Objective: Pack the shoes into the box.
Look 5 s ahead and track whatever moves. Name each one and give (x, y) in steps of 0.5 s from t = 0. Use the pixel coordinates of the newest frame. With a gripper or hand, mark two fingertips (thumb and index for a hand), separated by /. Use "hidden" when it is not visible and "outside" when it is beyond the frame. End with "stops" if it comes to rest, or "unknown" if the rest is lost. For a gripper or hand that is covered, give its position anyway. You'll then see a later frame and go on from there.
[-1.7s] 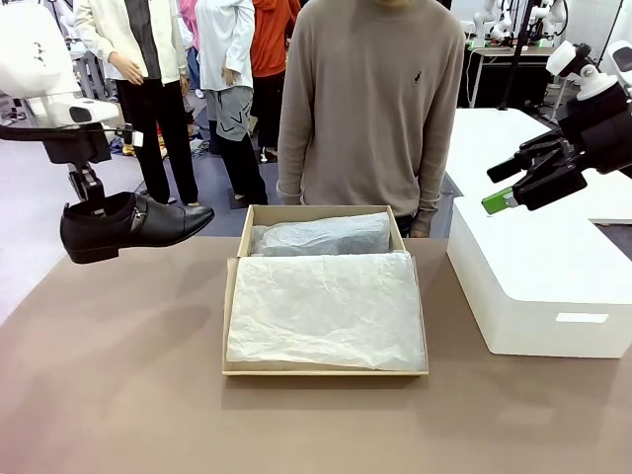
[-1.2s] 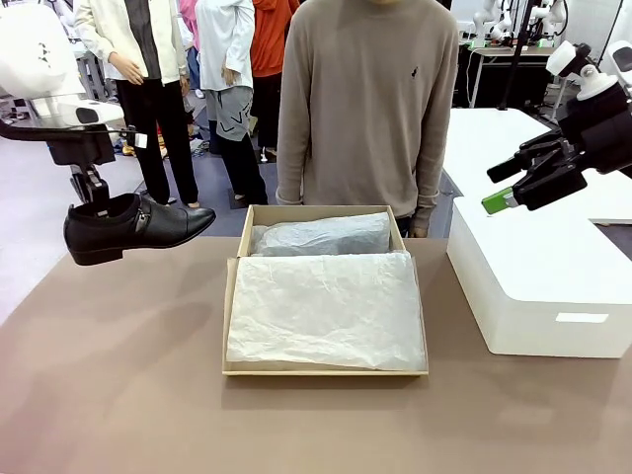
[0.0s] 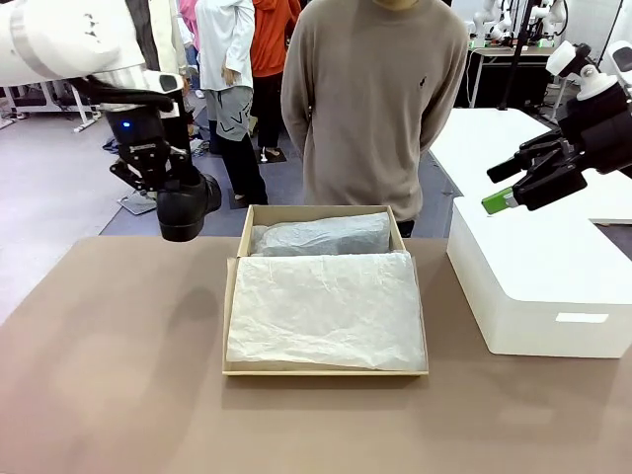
black leather shoe: (188, 205) (206, 203) (225, 201) (243, 199) (263, 196) (265, 196) (281, 199) (318, 198) (321, 200) (325, 202) (327, 212)
robot's left gripper: (168, 209)/(166, 209) (174, 210)/(172, 211) (179, 211)/(178, 212) (240, 204)/(239, 205) (271, 202)/(270, 203) (270, 203)/(269, 204) (293, 208)/(292, 209) (341, 207)/(340, 208) (352, 211)/(351, 212) (350, 213)/(349, 214) (355, 222)/(355, 224)

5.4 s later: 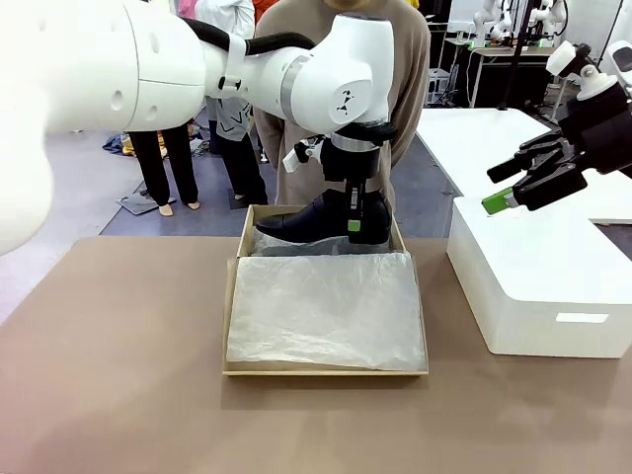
black leather shoe: (328, 219) (329, 227) (330, 232) (331, 235) (331, 236) (332, 241) (331, 251) (331, 262) stops
white tissue paper sheet: (326, 310) (326, 310) (326, 310) (326, 310) (326, 311) (326, 308) (326, 300) (326, 292) stops
robot's left gripper: (356, 229)/(356, 230) (356, 237)/(355, 238) (357, 242)/(357, 243) (359, 246)/(359, 247) (361, 247)/(361, 247) (360, 250)/(360, 251) (358, 235)/(358, 245) (347, 197)/(345, 218) (352, 199)/(350, 222) (352, 199)/(350, 222) (334, 185)/(312, 205)

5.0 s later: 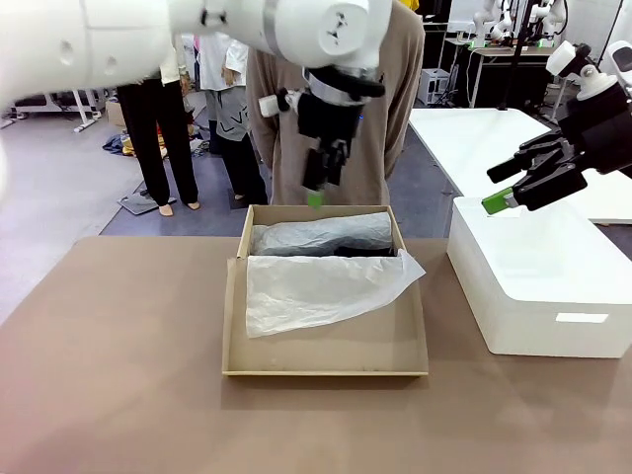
black leather shoe: (331, 266) (331, 266) (331, 266) (331, 265) (331, 264) (325, 254) (323, 265) (321, 263) (320, 260) hidden hidden
white tissue paper sheet: (326, 288) (326, 288) (326, 288) (326, 288) (325, 288) (326, 288) (326, 289) (323, 288) (322, 289) (319, 251) (318, 228)
hand on the right: outside (407, 237)/(416, 245) (376, 169)/(377, 181) (353, 242)/(354, 254) (348, 247)/(349, 256) (339, 243)/(345, 252) (346, 263)/(354, 273) (345, 263)/(353, 273) (348, 278)/(374, 305) (344, 228)/(358, 248) (342, 199)/(346, 209)
robot's left gripper: (334, 185)/(312, 205) (273, 169)/(224, 172) (261, 169)/(210, 168) (263, 171)/(211, 169) (224, 165)/(179, 148) (198, 167)/(179, 152) (182, 168)/(179, 164) (183, 168)/(183, 168) (185, 169)/(185, 169) (162, 178)/(162, 178) (158, 184)/(158, 184)

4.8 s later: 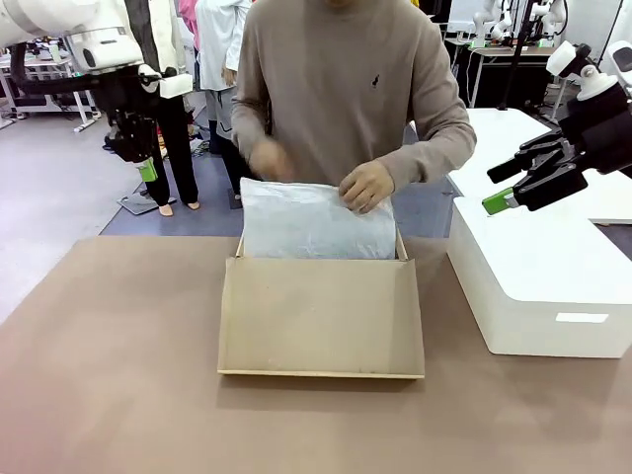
white tissue paper sheet: (317, 222) (319, 238) stops
hand on the left: (293, 175)/(285, 185) (297, 210)/(285, 218) (308, 199)/(296, 211) (292, 225)/(267, 240) (310, 137)/(304, 145) (330, 176)/(323, 190) outside outside outside outside outside
hand on the right: (340, 189)/(343, 200) (346, 215)/(351, 223) (341, 207)/(349, 222) (334, 214)/(339, 226) (389, 146)/(400, 163) (389, 204)/(396, 215) outside outside outside outside outside
robot's left gripper: (152, 181)/(152, 181) (166, 184)/(166, 184) (168, 185)/(168, 185) (169, 186)/(169, 186) (176, 206)/(176, 206) (180, 219)/(180, 219) (181, 220)/(181, 220) (189, 230)/(189, 230) (201, 255)/(201, 255) (210, 271)/(210, 271) (210, 269)/(210, 269)

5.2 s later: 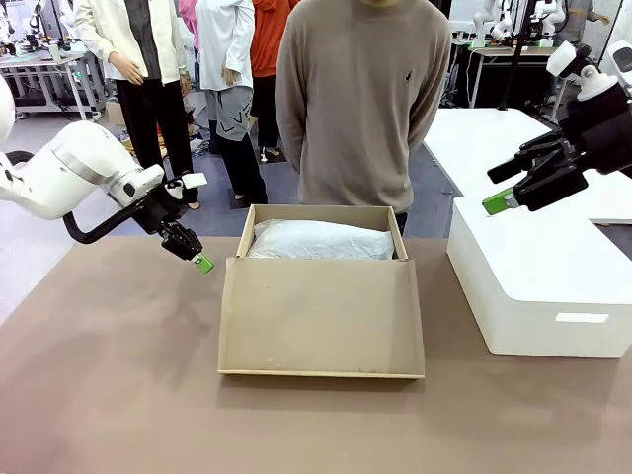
cardboard shoebox with hinged lid: (322, 293) (322, 293) (322, 293) (322, 293) (322, 293) (322, 292) (323, 287) (323, 274) (325, 259) (323, 231) (322, 242)
robot's left gripper: (211, 271)/(211, 271) (219, 283)/(219, 283) (225, 292)/(225, 292) (230, 299)/(230, 299) (234, 305)/(234, 305) (235, 307)/(235, 307) (234, 305)/(234, 305) (234, 293)/(234, 293) (236, 272)/(236, 272) (241, 242)/(241, 242) (243, 222)/(243, 222)

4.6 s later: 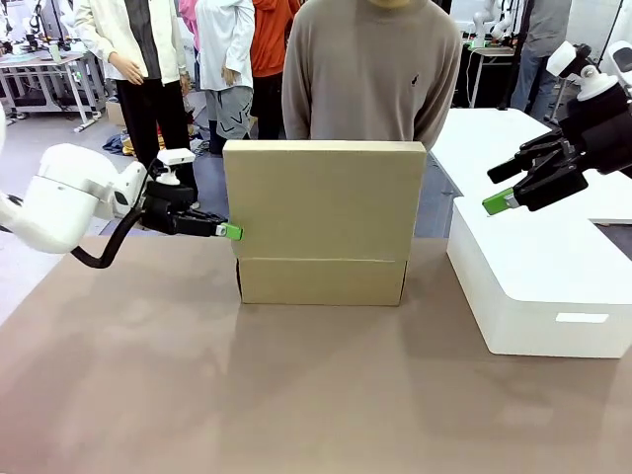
cardboard shoebox with hinged lid: (323, 224) (322, 246) (322, 252) stops
robot's left gripper: (242, 236)/(242, 236) (241, 218)/(241, 218) (240, 218)/(240, 218) (240, 218)/(240, 218) (240, 218)/(240, 218) (222, 205)/(222, 204) (198, 218)/(196, 210) (184, 228)/(174, 216) (184, 230)/(169, 218) (186, 230)/(170, 218) (182, 231)/(155, 218)
robot's right gripper: (489, 181)/(484, 207) (489, 181)/(484, 207) (489, 181)/(484, 207) (489, 181)/(484, 207) (489, 182)/(484, 207) (463, 172)/(454, 194) (414, 167)/(406, 179) (380, 175)/(379, 177) (374, 176)/(374, 176) (373, 177)/(373, 177) (344, 187)/(343, 187)

